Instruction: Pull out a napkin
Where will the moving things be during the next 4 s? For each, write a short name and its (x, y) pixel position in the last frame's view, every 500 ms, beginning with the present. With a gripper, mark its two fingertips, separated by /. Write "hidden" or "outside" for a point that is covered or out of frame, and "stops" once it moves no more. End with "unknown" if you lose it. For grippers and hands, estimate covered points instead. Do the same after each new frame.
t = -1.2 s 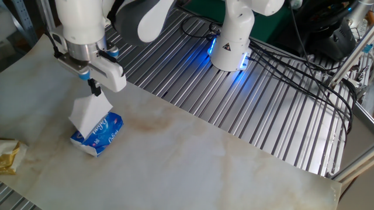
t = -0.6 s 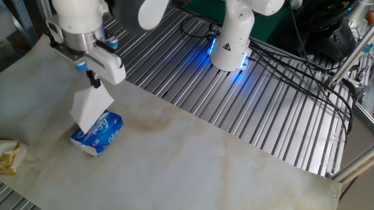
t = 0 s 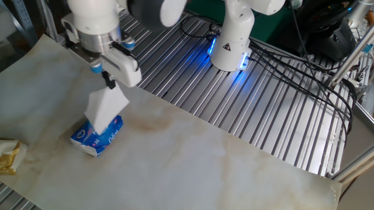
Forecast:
white napkin: (106, 107) (106, 111) (107, 116) (108, 120) (109, 121) (111, 121) (112, 119) stops
gripper: (113, 87)/(113, 87) (115, 88)/(115, 88) (115, 98)/(115, 98) (114, 101)/(114, 101) (115, 102)/(115, 102) (119, 102)/(119, 102) (120, 102)/(120, 102) (121, 102)/(121, 102) (120, 98)/(120, 98)

